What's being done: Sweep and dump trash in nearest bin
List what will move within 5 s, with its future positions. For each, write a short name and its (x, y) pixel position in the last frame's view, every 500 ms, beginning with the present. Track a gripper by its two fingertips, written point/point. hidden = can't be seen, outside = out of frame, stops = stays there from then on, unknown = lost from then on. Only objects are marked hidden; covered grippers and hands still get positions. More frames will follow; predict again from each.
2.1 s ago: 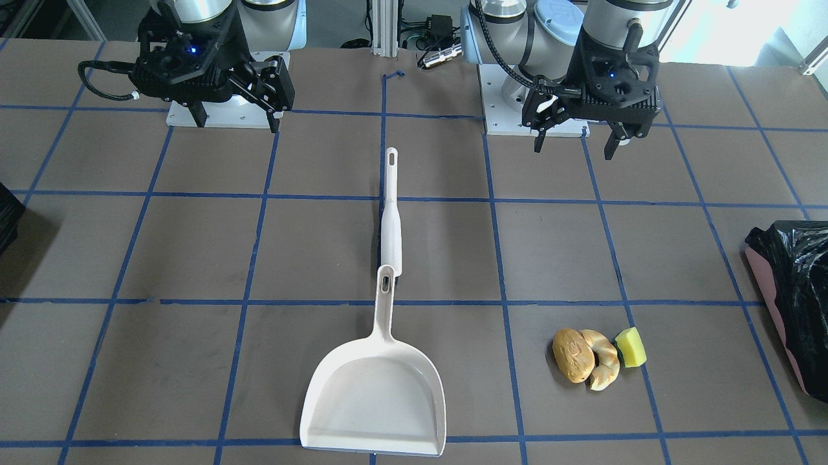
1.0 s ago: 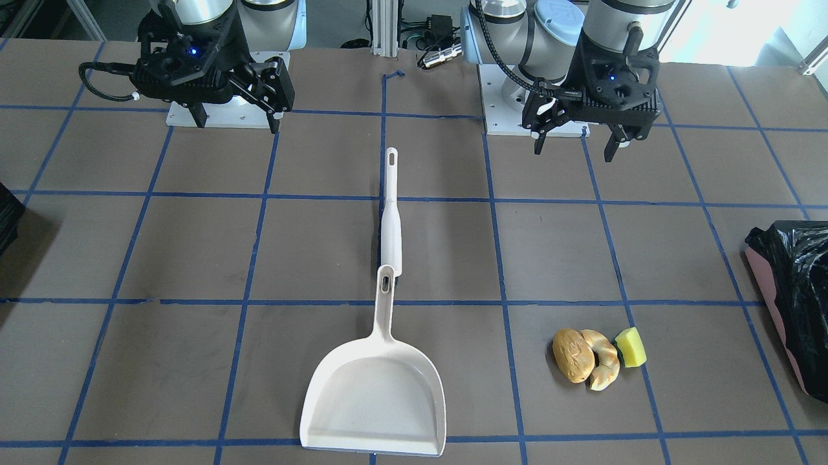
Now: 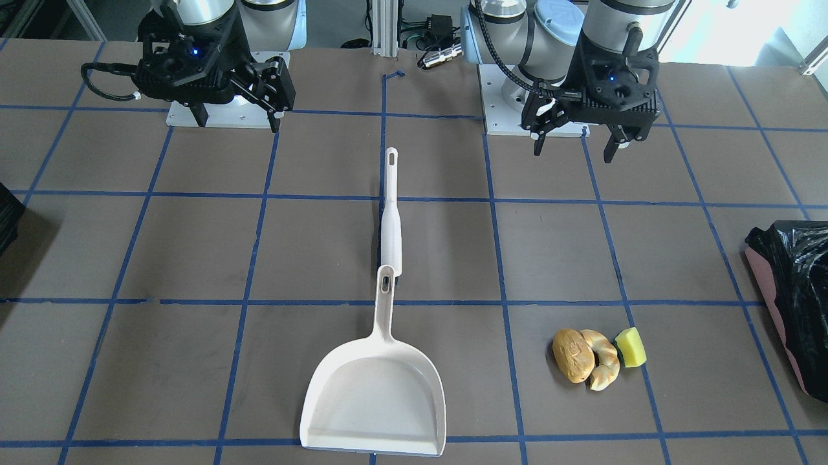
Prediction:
white hand brush: (391, 220) (391, 220) (391, 220) (391, 220) (391, 220) hidden hidden hidden hidden (347, 211) (344, 210)
robot's left gripper: (601, 160)/(538, 154) (600, 182)/(537, 177) (594, 238)/(531, 233) (550, 301)/(489, 295) (478, 313)/(420, 307) (439, 296)/(385, 291) (411, 287)/(363, 281) (403, 294)/(359, 288) (399, 303)/(360, 298) (391, 300)/(371, 298) (393, 299)/(375, 297)
robot's right gripper: (275, 129)/(209, 122) (283, 127)/(219, 121) (350, 126)/(294, 124) (411, 153)/(368, 149) (417, 159)/(381, 156) (407, 163)/(374, 160) (402, 164)/(374, 161) (396, 165)/(383, 163) (396, 164)/(384, 161) (395, 160)/(384, 155) (393, 161)/(383, 154)

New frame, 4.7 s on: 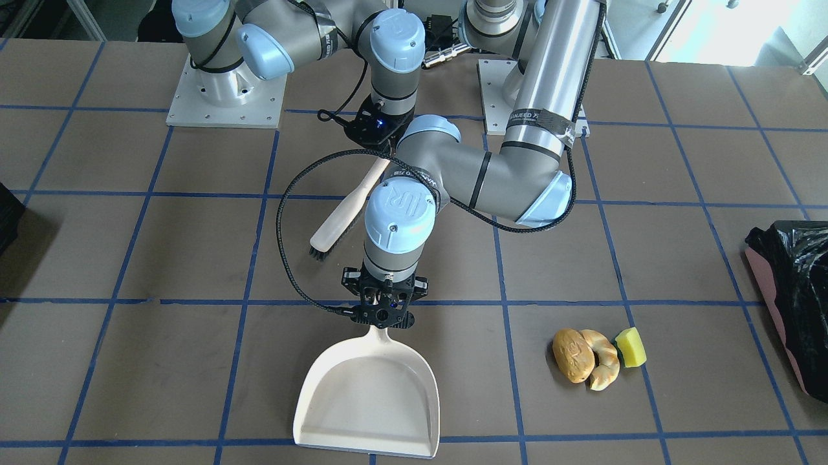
white hand brush: (347, 211) (342, 209) (346, 211) (350, 212) (361, 219) (385, 239) (424, 267) (463, 294) (505, 310) (531, 311) (539, 318)
white dustpan: (369, 389) (376, 390) (419, 386) (466, 382) (518, 368) (580, 344) (643, 328) (702, 316) (724, 333) (720, 344) (709, 341)
robot's left gripper: (390, 300)/(372, 298) (401, 301)/(384, 298) (458, 318)/(441, 313) (526, 316)/(509, 307) (582, 307)/(567, 294) (666, 290)/(653, 274) (738, 285)/(726, 268) (802, 296)/(791, 278) (823, 322)/(814, 304) (816, 335)/(807, 317) (799, 330)/(791, 312)
robot's right gripper: (394, 160)/(384, 154) (393, 161)/(383, 155) (394, 163)/(384, 156) (400, 164)/(390, 158) (411, 168)/(401, 161) (436, 185)/(425, 178) (467, 210)/(455, 203) (508, 234)/(496, 227) (547, 249)/(534, 243) (567, 249)/(555, 243) (574, 253)/(561, 248)

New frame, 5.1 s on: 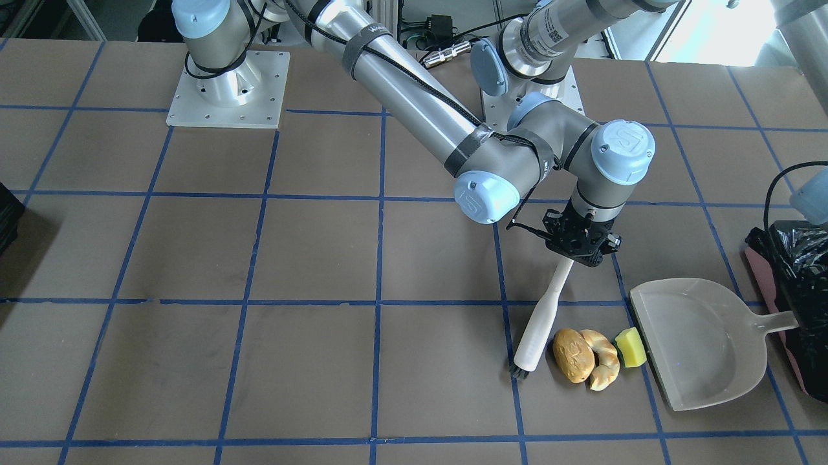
white hand brush: (541, 319) (558, 322) (578, 327) (600, 331) (617, 327) (633, 324) (613, 311) (554, 290) (494, 269) (432, 246) (402, 237)
white dustpan: (706, 340) (699, 337) (690, 334) (681, 332) (680, 333) (679, 334) (680, 335) (685, 337) (690, 339) (728, 329) hidden
brown oval bread roll: (572, 355) (584, 357) (603, 359) (630, 357) (644, 343) (658, 329) (667, 323) (671, 324) (674, 326) (711, 313) hidden
curved croissant: (603, 359) (612, 361) (628, 365) (653, 367) (666, 363) (679, 360) (688, 359) (691, 363) (695, 366) (734, 358) hidden
yellow sponge: (631, 346) (635, 347) (645, 344) (663, 335) (677, 329) (690, 324) (700, 323) (704, 324) (709, 326) (746, 315) hidden
robot's left gripper: (797, 328)/(789, 311) (791, 327)/(783, 310) (783, 325)/(776, 308) (770, 328)/(763, 310) (768, 328)/(761, 311) (768, 329)/(762, 312) (767, 330)/(760, 313) (767, 331)/(760, 314) (777, 333)/(769, 315) (823, 324)/(812, 306) outside
robot's right gripper: (575, 255)/(562, 250) (578, 255)/(565, 250) (584, 252)/(570, 250) (589, 256)/(575, 257) (600, 259)/(587, 262) (614, 246)/(601, 250) (603, 232)/(589, 234) (565, 220)/(552, 221) (505, 197)/(492, 196) (437, 175)/(425, 174) (405, 165)/(392, 163)

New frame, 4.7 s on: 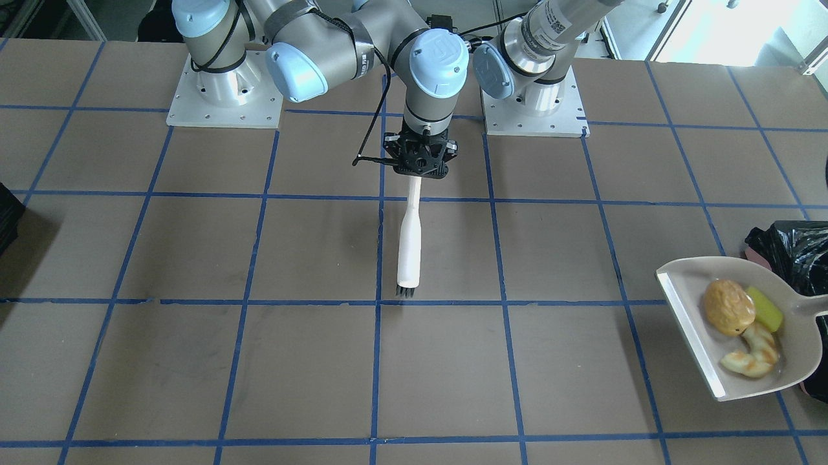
white hand brush: (409, 238) (399, 236) (388, 234) (378, 233) (380, 234) (381, 233) stops
robot's right gripper: (421, 169)/(408, 167) (400, 166)/(388, 163) (398, 164)/(387, 162) (398, 167)/(386, 165) (401, 169)/(389, 167) (399, 169)/(387, 167) (399, 171)/(386, 168) (410, 172)/(376, 166) (411, 178)/(366, 172) (396, 152)/(343, 150) (325, 142)/(262, 141)

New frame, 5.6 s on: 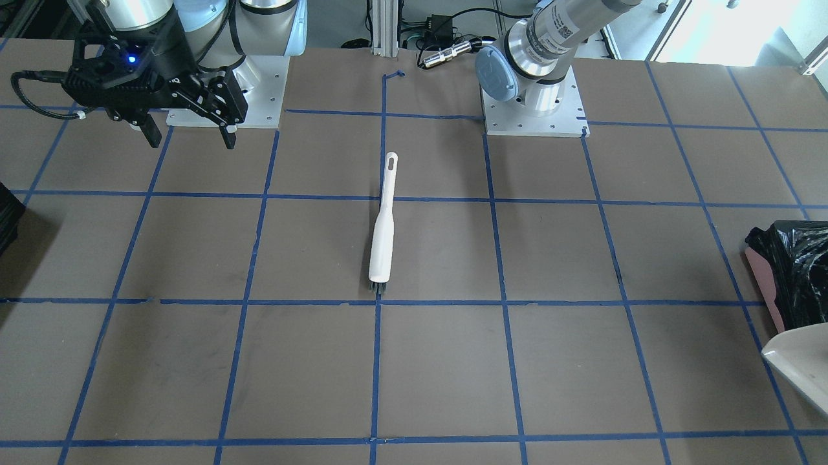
white dustpan: (823, 372) (763, 414) (704, 434) (646, 452) (560, 447) (466, 420) (409, 402) (390, 393) stops
robot's left gripper: outside outside (802, 390)/(775, 374) (708, 388)/(682, 375) (602, 369)/(579, 360) (499, 329)/(478, 323) (430, 296)/(411, 291) (413, 293)/(394, 289) (410, 295)/(392, 293) (406, 297)/(388, 295) (398, 296)/(380, 295)

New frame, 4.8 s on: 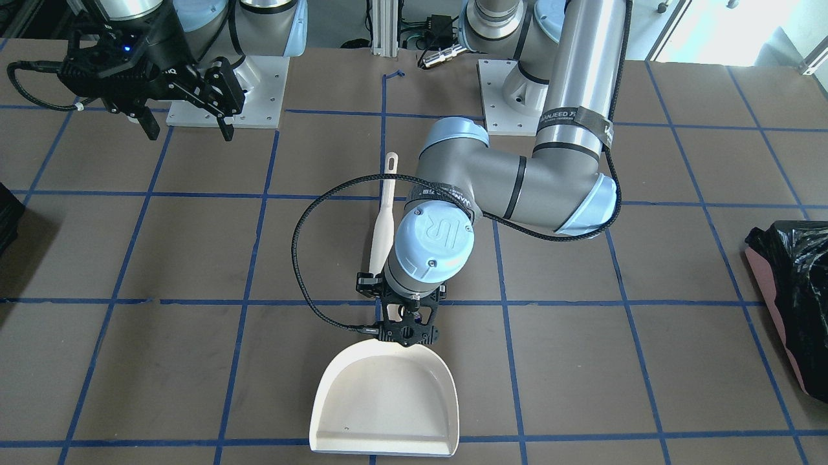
robot's left gripper: (402, 297)/(384, 295) (394, 298)/(376, 296) (391, 307)/(373, 305) (402, 307)/(362, 302) (424, 303)/(371, 295) (476, 290)/(420, 286) (561, 254)/(500, 255) (601, 190)/(536, 191) (605, 167)/(541, 164) stops

